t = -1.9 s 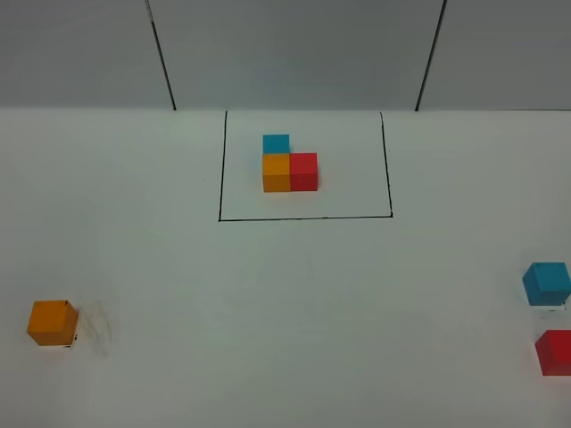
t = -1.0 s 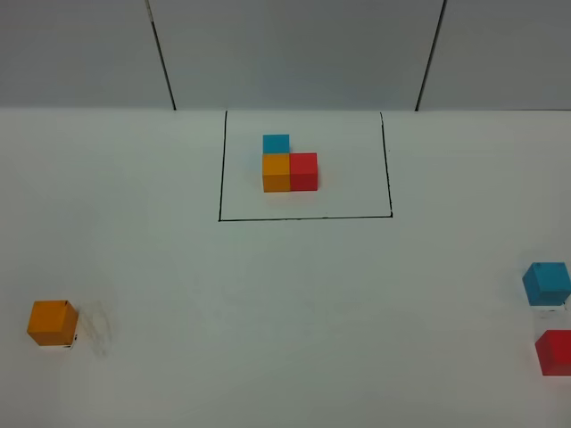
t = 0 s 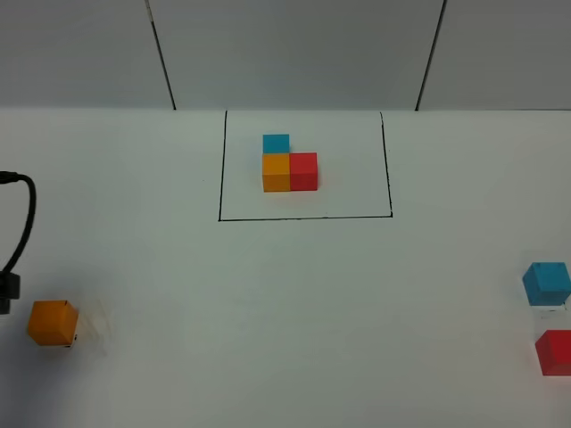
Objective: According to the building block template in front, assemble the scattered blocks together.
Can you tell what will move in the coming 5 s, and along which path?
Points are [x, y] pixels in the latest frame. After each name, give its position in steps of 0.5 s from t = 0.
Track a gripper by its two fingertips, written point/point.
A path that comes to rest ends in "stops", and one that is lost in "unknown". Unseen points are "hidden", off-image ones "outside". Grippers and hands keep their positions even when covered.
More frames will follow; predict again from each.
orange cube: [53, 323] [53, 323] [53, 323] [53, 323] [59, 273] [168, 251] [223, 275] [268, 303] [291, 319] stops
left gripper: outside outside outside [13, 334]/[78, 326] [29, 278]/[77, 276] [170, 267]/[163, 241] [229, 292]/[217, 261] [274, 320]/[265, 289] [292, 336]/[284, 294] [282, 339]/[273, 276] [76, 279]/[85, 231]

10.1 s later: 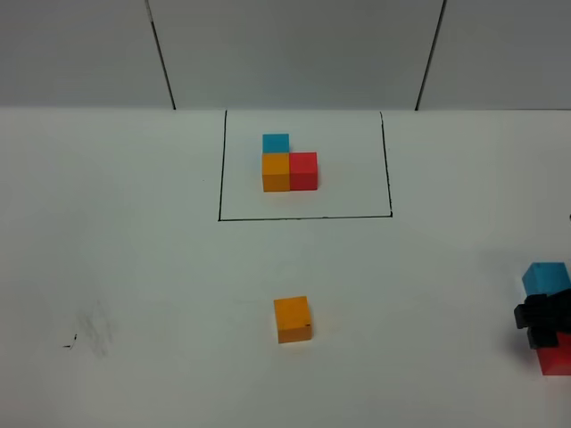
red cube: [558, 352] [558, 352] [543, 333] [425, 311] [373, 298] [354, 304] [335, 310] [329, 312] [324, 313] [322, 314] [327, 318]
right gripper: [538, 344]/[569, 344] [538, 358]/[569, 354] [528, 345]/[562, 325] [420, 327]/[432, 296] [370, 315]/[376, 283] [352, 319]/[356, 288] [335, 324]/[335, 293] [330, 326]/[328, 296] [325, 328]/[322, 297] [322, 328]/[321, 297] [325, 333]/[327, 300]

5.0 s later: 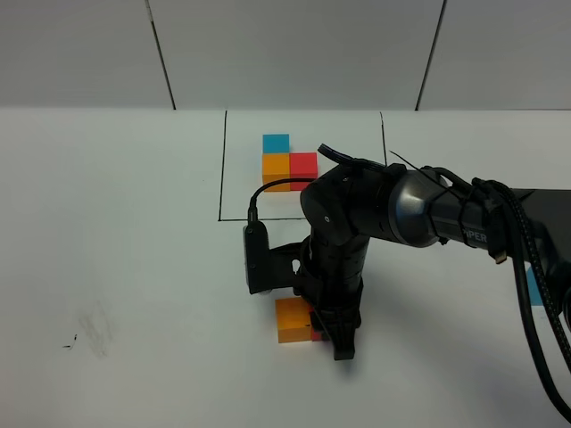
blue cube: [547, 284] [547, 284] [547, 284] [547, 284] [547, 284] [547, 284] [547, 284] [508, 268] [444, 242] [380, 230] [327, 245]
right gripper: [325, 333]/[327, 300] [327, 343]/[332, 285] [416, 274]/[475, 242] [496, 246]/[556, 235] [517, 266]/[569, 263] [513, 281]/[569, 280] [524, 284]/[569, 282] [489, 269]/[532, 268] [422, 243]/[467, 242] [358, 231]/[403, 231] [306, 247]/[349, 246]

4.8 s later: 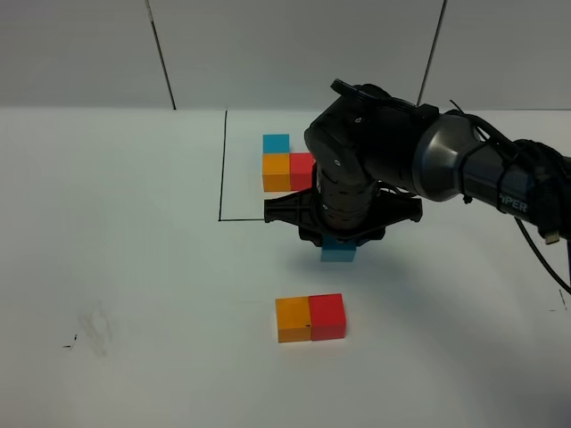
blue cube: [339, 241] [301, 253] [297, 270] [295, 275] [294, 279] [294, 283] [294, 287] stops
right gripper: [318, 243]/[360, 243] [281, 256]/[324, 252] [277, 274]/[318, 268] [275, 277]/[316, 273] [274, 281]/[314, 279] [274, 287]/[314, 285] [274, 293]/[314, 292] [265, 282]/[323, 276] [247, 239]/[340, 214] outside outside

